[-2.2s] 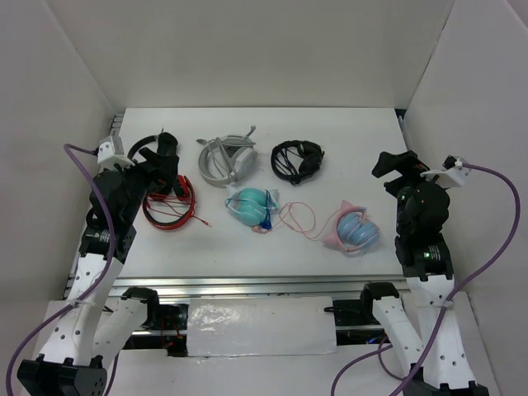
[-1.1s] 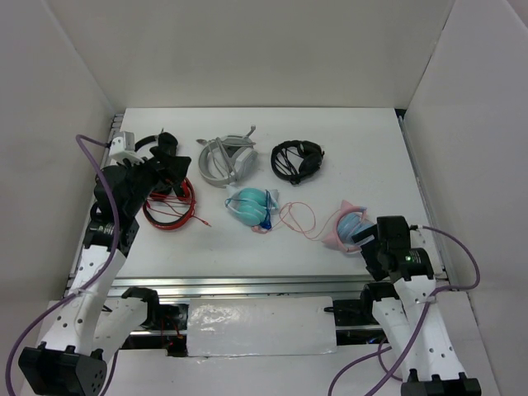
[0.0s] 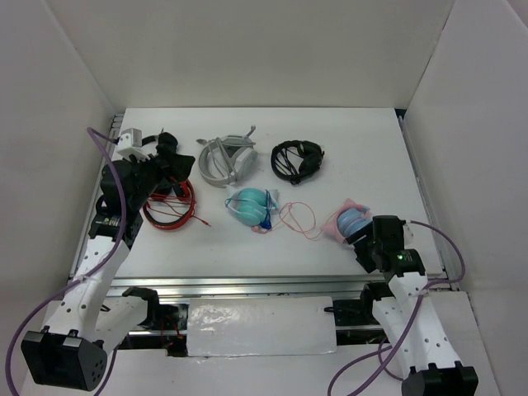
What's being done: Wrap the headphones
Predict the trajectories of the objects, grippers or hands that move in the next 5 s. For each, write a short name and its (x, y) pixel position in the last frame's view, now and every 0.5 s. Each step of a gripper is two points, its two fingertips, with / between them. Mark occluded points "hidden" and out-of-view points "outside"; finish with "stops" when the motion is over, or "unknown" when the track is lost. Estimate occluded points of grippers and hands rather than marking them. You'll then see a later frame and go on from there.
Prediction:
pink and blue cat-ear headphones: (350, 223) (349, 224) (350, 224) (347, 210) (330, 185) (306, 172) (290, 179) (289, 167) (280, 165) (275, 163) (273, 155)
robot's left gripper: (170, 162)/(193, 157) (170, 161)/(192, 156) (169, 162)/(192, 157) (171, 163)/(194, 159) (219, 176)/(236, 183) (243, 168)/(254, 181) (259, 177)/(269, 189) (255, 172)/(267, 180) (260, 172)/(270, 176) (258, 172)/(270, 176) (264, 177)/(270, 179)
robot's right gripper: (346, 241)/(357, 258) (347, 237)/(357, 255) (355, 240)/(361, 250) (362, 235)/(363, 237) (346, 190)/(349, 191) (322, 181)/(325, 180) (310, 180)/(313, 179) (306, 181)/(308, 182) (294, 182)/(296, 183) (287, 183)/(289, 184) (280, 175)/(282, 177)

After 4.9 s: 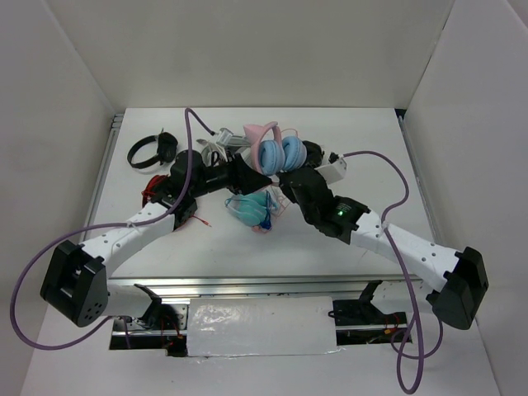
pink and blue cat-ear headphones: (275, 154) (267, 156) (259, 161) (255, 141) (273, 154) (273, 144) (256, 91) (240, 79) (227, 63) (220, 60) (213, 69)
robot's left gripper: (263, 176)/(271, 179) (260, 179)/(266, 181) (251, 184)/(257, 186) (247, 158)/(251, 160) (260, 178)/(264, 181) (258, 169)/(264, 172) (243, 117)/(249, 120) (228, 109)/(234, 113) (215, 95)/(220, 100) (210, 92)/(215, 97) (202, 95)/(208, 98)
robot's right gripper: (282, 174)/(284, 176) (274, 176)/(277, 179) (278, 183)/(294, 191) (296, 209)/(317, 205) (292, 174)/(315, 170) (293, 189)/(316, 183) (295, 203)/(319, 198) (264, 208)/(283, 198) (248, 185)/(269, 180) (236, 177)/(256, 175) (272, 194)/(272, 194)

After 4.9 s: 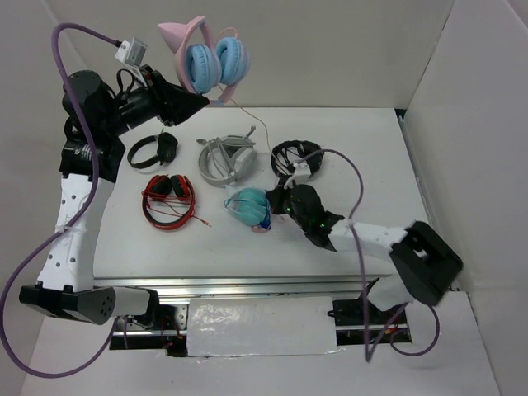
pink and blue cat-ear headphones: (210, 62) (243, 129) (283, 179) (262, 157) (251, 141) (286, 189) (304, 210) (309, 210) (290, 177) (277, 163) (273, 158)
robot's left gripper: (202, 94)/(208, 98) (230, 153)/(238, 155) (268, 204)/(275, 209) (251, 179)/(258, 183) (235, 159)/(243, 162) (267, 200)/(273, 206) (283, 221)/(287, 229) (291, 229)/(295, 238) (269, 193)/(275, 202) (251, 171)/(260, 175) (253, 163)/(262, 165)
robot's right gripper: (267, 193)/(267, 193) (309, 177)/(309, 177) (346, 128)/(346, 128) (382, 141)/(382, 141) (359, 161)/(359, 161) (331, 112)/(331, 112) (308, 103)/(308, 103) (289, 117)/(289, 117) (297, 181)/(297, 181) (287, 206)/(287, 206) (277, 208)/(277, 208)

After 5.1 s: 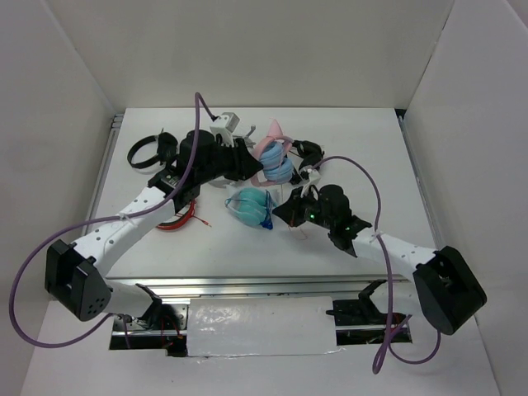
pink and blue cat-ear headphones: (273, 158) (267, 146) (260, 134) (257, 152) (256, 159) (263, 168) (273, 179) (284, 190) (287, 199) (292, 198) (293, 174)
robot's left gripper: (253, 162)/(262, 163) (248, 150)/(255, 150) (243, 140)/(250, 141) (239, 158)/(248, 158) (238, 169)/(247, 171) (233, 173)/(242, 175) (250, 185)/(258, 189) (266, 194)/(272, 200) (267, 199)/(272, 206) (272, 192)/(277, 200) (271, 176)/(277, 184)
robot's right gripper: (273, 211)/(273, 211) (268, 199)/(268, 199) (255, 198)/(255, 198) (271, 198)/(271, 198) (304, 175)/(304, 175) (333, 161)/(338, 162) (313, 141)/(314, 140) (289, 132)/(290, 131) (284, 155)/(286, 148) (287, 163)/(293, 147) (304, 167)/(318, 159)

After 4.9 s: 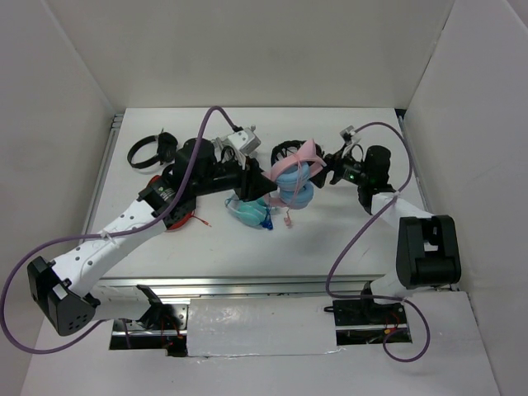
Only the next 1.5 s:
pink and blue cat-ear headphones: (294, 177) (290, 148) (288, 138) (284, 134)
robot's left gripper: (271, 177)/(277, 185) (266, 151)/(272, 158) (265, 143)/(272, 150) (259, 138)/(266, 146)
robot's right gripper: (302, 171)/(316, 162) (288, 192)/(303, 183) (269, 181)/(289, 172) (264, 187)/(264, 187)

